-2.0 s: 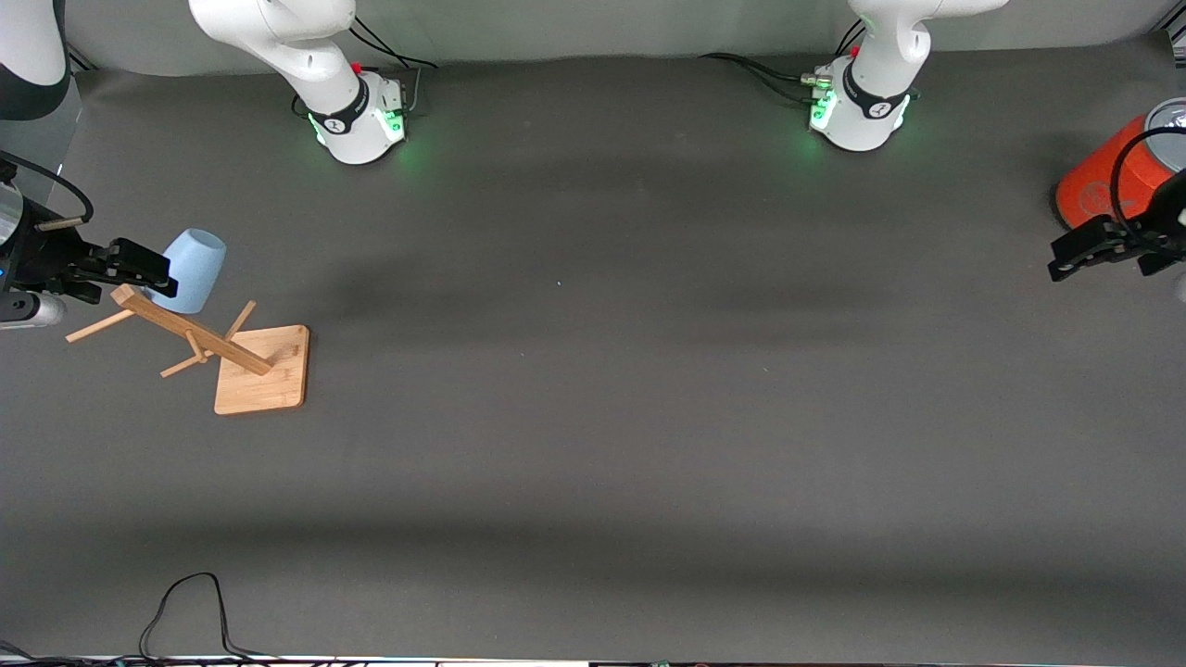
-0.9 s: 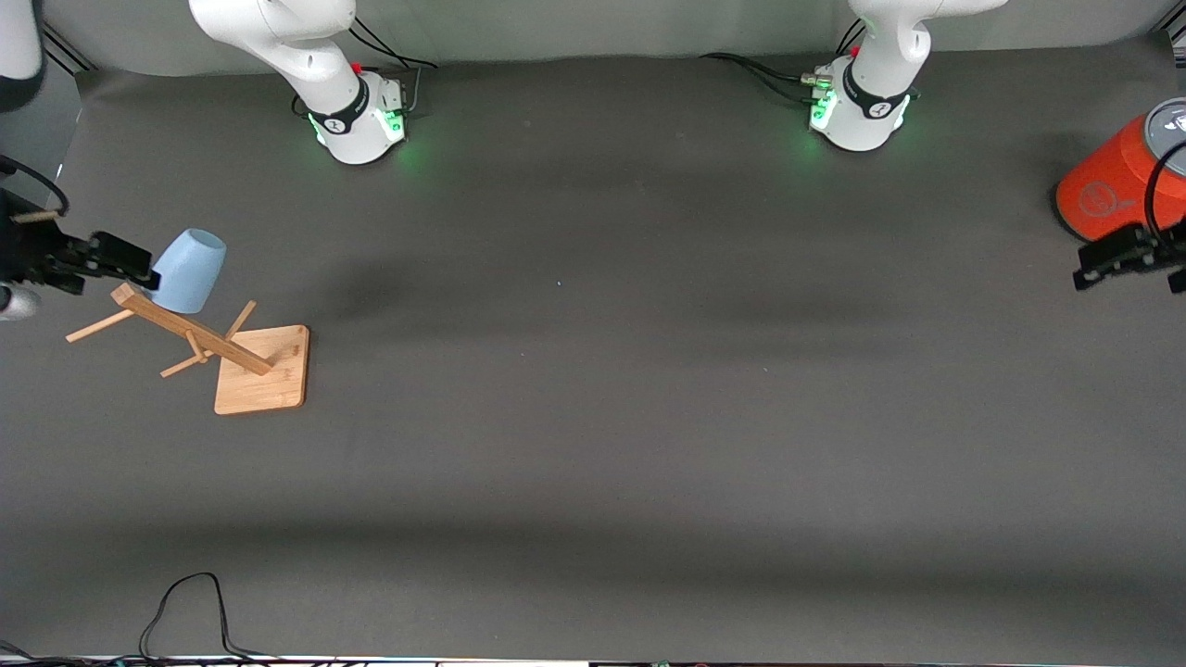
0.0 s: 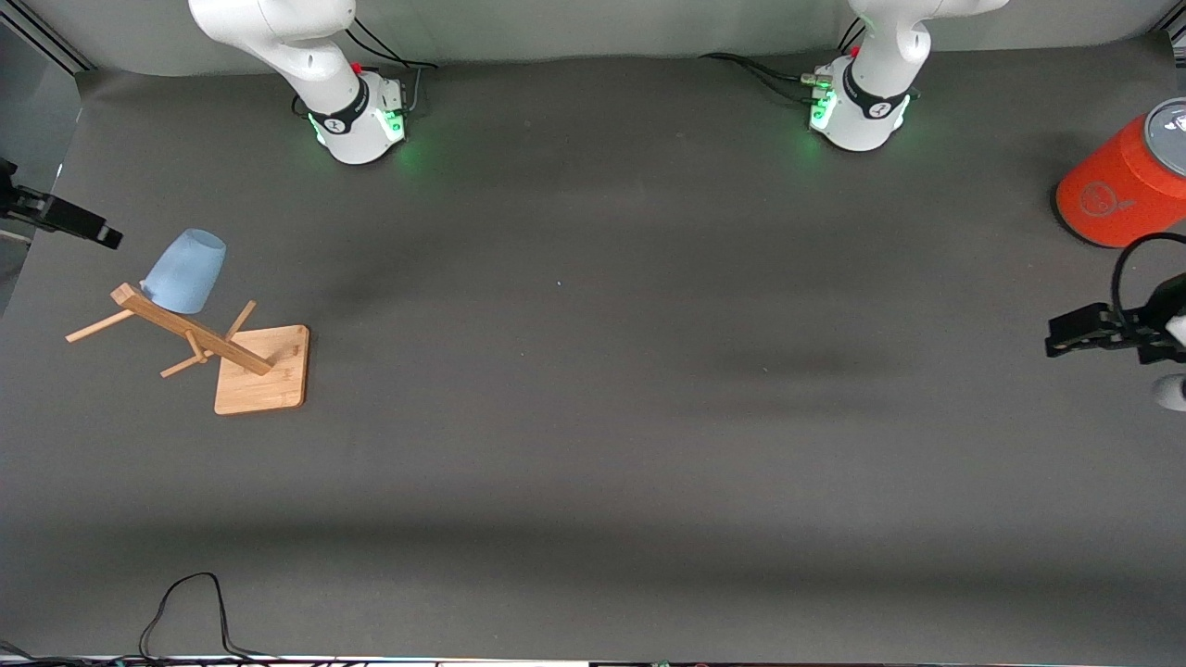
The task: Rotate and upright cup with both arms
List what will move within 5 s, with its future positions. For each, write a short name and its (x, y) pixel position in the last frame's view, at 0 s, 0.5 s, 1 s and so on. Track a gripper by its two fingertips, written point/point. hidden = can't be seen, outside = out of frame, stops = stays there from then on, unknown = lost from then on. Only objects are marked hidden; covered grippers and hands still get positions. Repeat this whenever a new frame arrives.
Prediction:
light blue cup: (187, 271) (187, 271) (187, 271) (187, 270) (184, 268) (185, 259) (217, 212) (333, 188) (479, 191) (605, 248) (652, 278)
robot's right gripper: (59, 227)/(116, 241) (118, 228)/(163, 259) (154, 240)/(189, 272) (175, 257)/(209, 287) (181, 262)/(208, 288) (182, 254)/(211, 279) (205, 207)/(235, 234) (318, 164)/(347, 198) (476, 176)/(498, 217) (598, 233)/(608, 276) (644, 263)/(649, 301)

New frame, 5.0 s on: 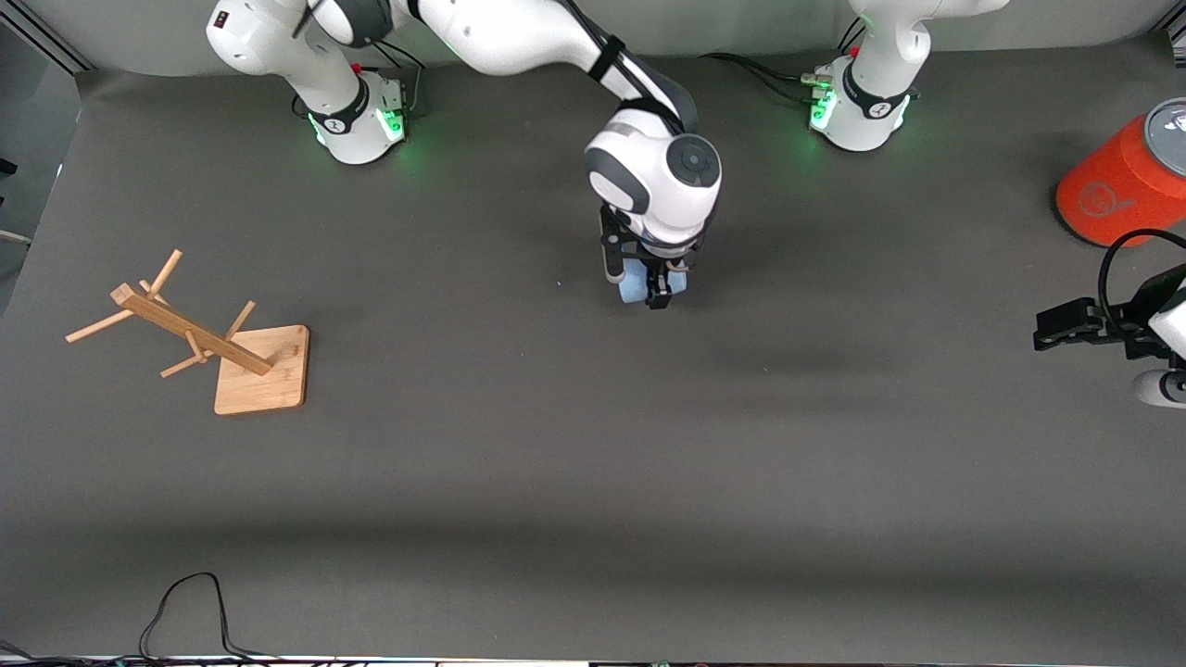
light blue cup: (652, 278) (658, 291) (660, 295) (660, 302) (660, 314) stops
robot's left gripper: (1040, 343)/(1126, 351) (1040, 341)/(1125, 349) (1040, 341)/(1125, 349) (1040, 340)/(1125, 349) (1040, 340)/(1125, 348) (1040, 340)/(1125, 348) (1039, 340)/(1125, 348) (1036, 340)/(1121, 349) (1032, 335)/(1116, 344) (926, 308)/(1006, 316) (731, 299)/(799, 304)
robot's right gripper: (643, 263)/(649, 300) (652, 278)/(655, 313) (655, 276)/(657, 316) (658, 274)/(661, 316) (650, 228)/(653, 277) (543, 211)/(561, 270) (353, 221)/(394, 277) (180, 229)/(237, 260) (91, 274)/(156, 279) (81, 297)/(151, 294) (83, 299)/(153, 296)

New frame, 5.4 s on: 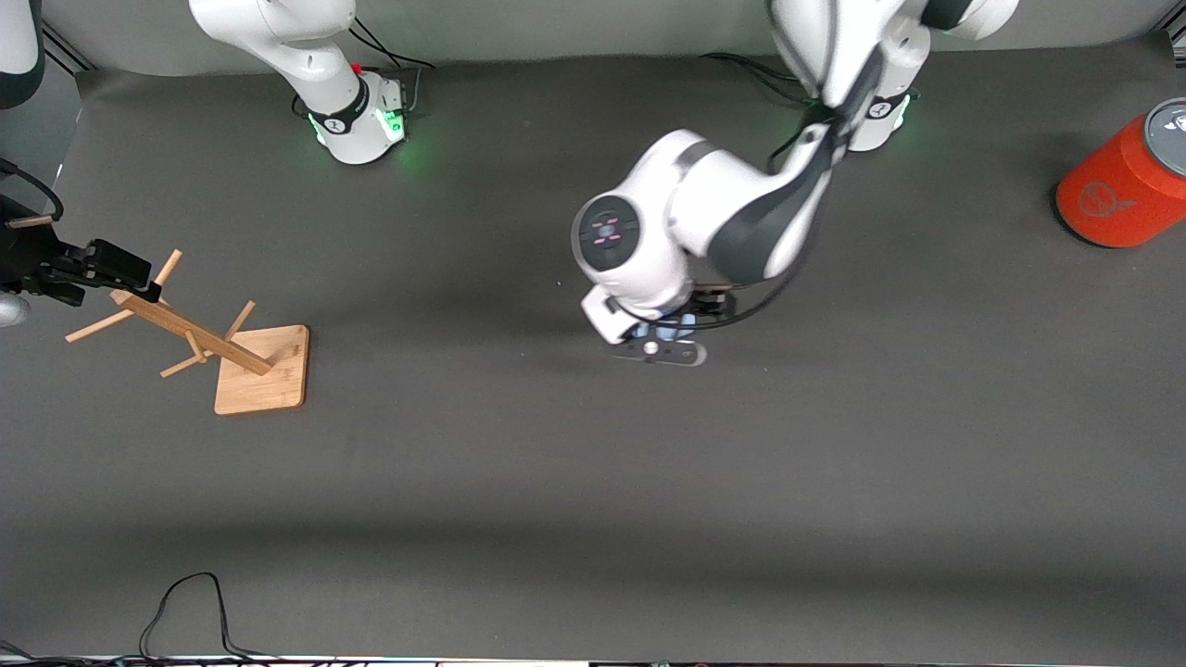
light blue cup: (662, 322) (662, 322) (662, 322) (662, 322) (662, 324) (662, 327) (662, 330) hidden (674, 302) stops
robot's left gripper: (658, 309)/(716, 314) (616, 326)/(663, 335) (609, 321)/(649, 334) (618, 323)/(655, 340) (644, 333)/(657, 340) (653, 336)/(657, 339) (660, 347)/(664, 349) (676, 341)/(681, 343) (696, 317)/(702, 318) (713, 300)/(718, 302) (701, 317)/(706, 318)

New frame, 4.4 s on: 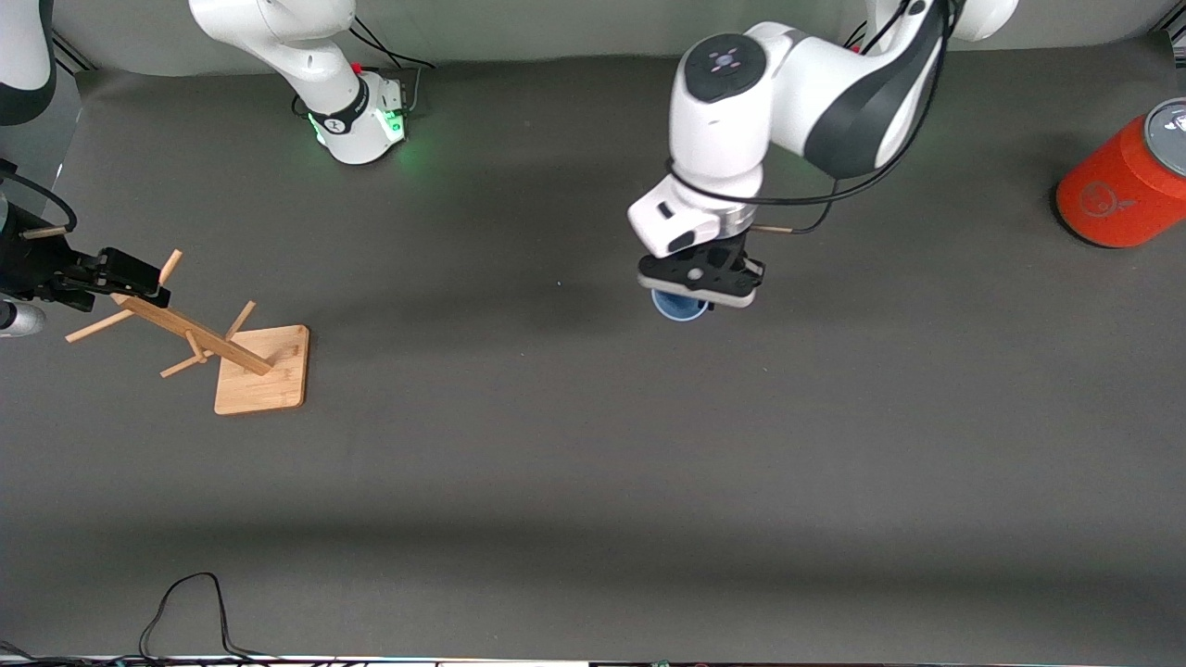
light blue cup: (682, 295) (689, 300) (655, 319) (644, 322) (641, 327) (637, 332) (631, 326) (628, 316) (639, 316) (653, 318) (649, 315)
robot's left gripper: (704, 303)/(709, 304) (708, 310)/(713, 312) (670, 329)/(675, 330) (657, 330)/(661, 331) (644, 334)/(666, 337) (632, 328)/(681, 335) (631, 315)/(680, 321) (633, 310)/(682, 316) (640, 315)/(689, 320) (655, 325)/(705, 330) (689, 331)/(742, 333)

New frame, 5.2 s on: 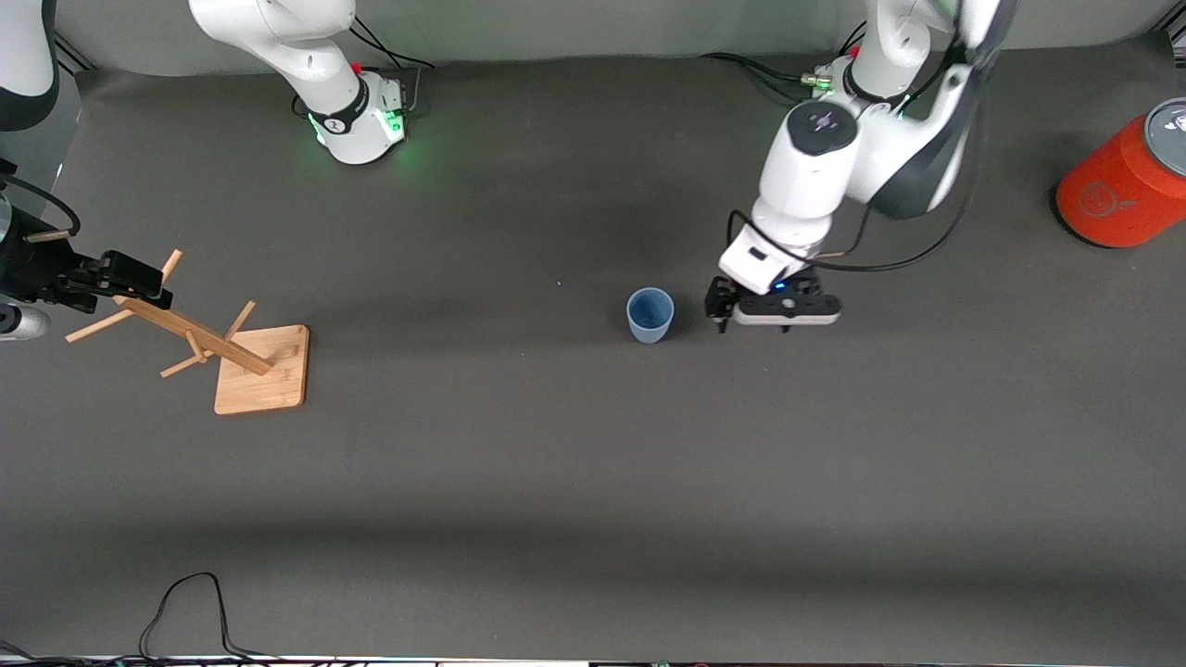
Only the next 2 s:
robot's left gripper: (723, 329)/(781, 328) (810, 325)/(879, 310) (990, 272)/(1066, 256) (1034, 228)/(1116, 217) (1060, 225)/(1143, 217)

